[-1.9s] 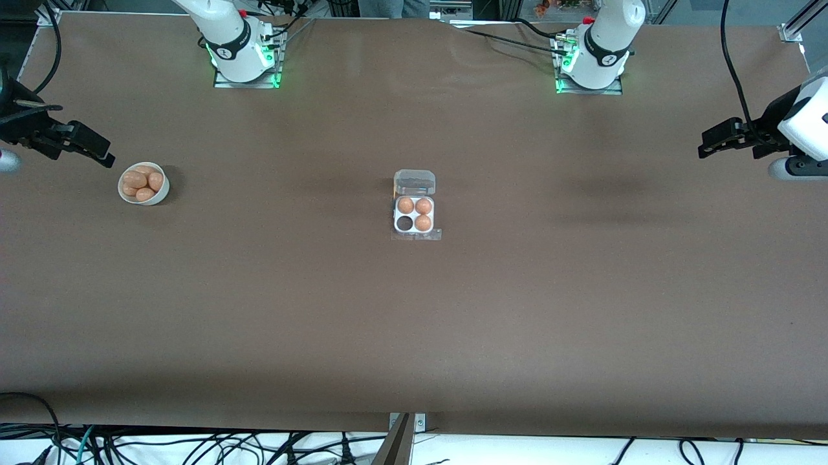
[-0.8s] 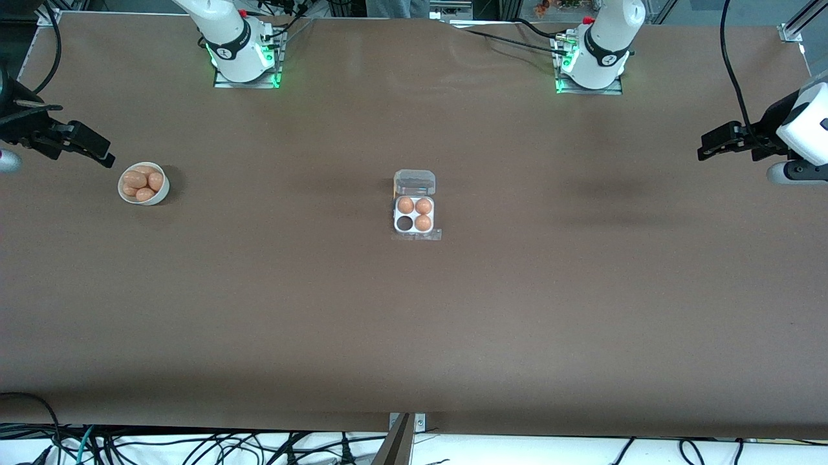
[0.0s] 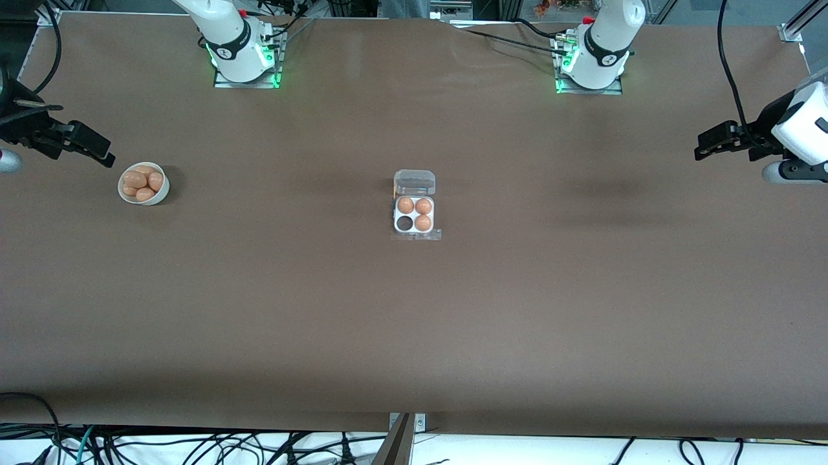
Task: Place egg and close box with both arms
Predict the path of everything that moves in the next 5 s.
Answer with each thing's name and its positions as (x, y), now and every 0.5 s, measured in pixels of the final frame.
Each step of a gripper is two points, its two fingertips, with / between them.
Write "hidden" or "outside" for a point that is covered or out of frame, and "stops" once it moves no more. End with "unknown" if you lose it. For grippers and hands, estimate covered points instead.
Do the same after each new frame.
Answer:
brown egg: (135, 180) (135, 180) (135, 180) (135, 180) (135, 180) (135, 180) (135, 180) (135, 180) (135, 180) (135, 180) (155, 190)
robot's right gripper: (60, 155)/(110, 163) (60, 155)/(110, 163) (70, 153)/(118, 161) (80, 164)/(122, 173) (93, 175)/(129, 180) (104, 174)/(137, 175) (109, 177)/(141, 178) (118, 178)/(141, 179) (124, 178)/(140, 179) (122, 179)/(139, 179) (127, 189)/(146, 189)

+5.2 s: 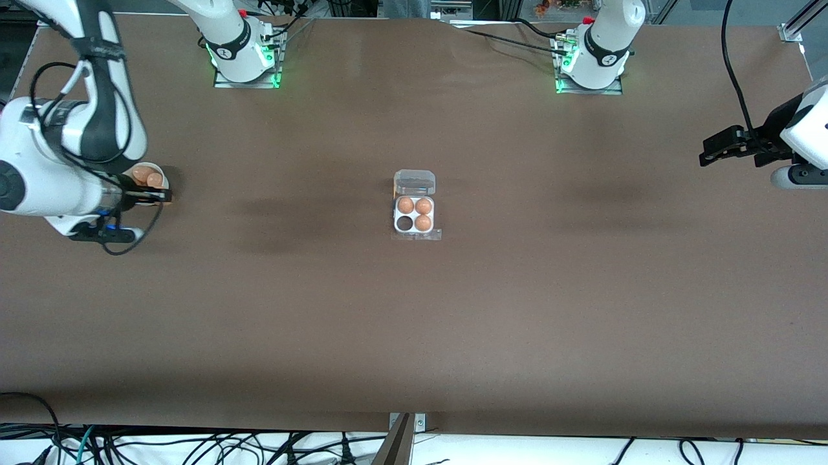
brown egg: (167, 196) (273, 205) (345, 209) (416, 212) (415, 218) (411, 222) stops
robot's left gripper: (704, 161)/(755, 161) (705, 161)/(756, 161) (706, 162)/(757, 162) (706, 163)/(757, 163) (705, 163)/(756, 163) (705, 164)/(756, 163) (705, 164)/(753, 164) (686, 161)/(710, 162) (598, 153)/(612, 152) (508, 136)/(514, 136) (452, 125)/(458, 124)
robot's right gripper: (149, 195)/(169, 196) (250, 202)/(270, 206) (342, 203)/(359, 210) (391, 208)/(408, 215) (401, 210)/(417, 217) (399, 211)/(415, 218) (391, 210)/(419, 222) (364, 234)/(397, 247) (277, 254)/(315, 262) (205, 258)/(243, 265) (154, 226)/(199, 230)

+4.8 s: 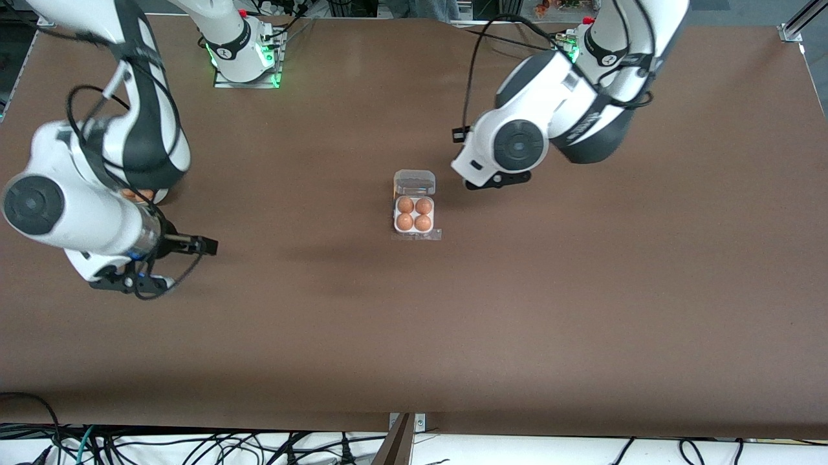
robot's left gripper: (475, 128)/(481, 127) (430, 131)/(435, 130) (412, 136)/(414, 136) (413, 150)/(415, 149) (416, 169)/(418, 169) (428, 205)/(432, 204) (498, 230)/(530, 224) (622, 244)/(670, 229) (659, 249)/(710, 235) (695, 236)/(749, 230) (718, 216)/(769, 211)
robot's right gripper: (169, 247)/(211, 251) (127, 199)/(173, 204) (77, 156)/(126, 164) (73, 159)/(121, 169) stops

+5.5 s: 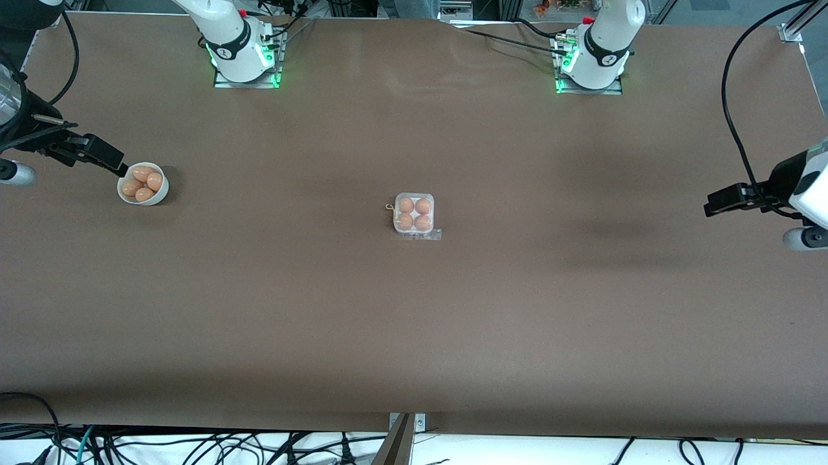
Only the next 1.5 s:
robot's left gripper: (709, 211)/(760, 206) (706, 182)/(759, 178) (697, 180)/(746, 178) unknown

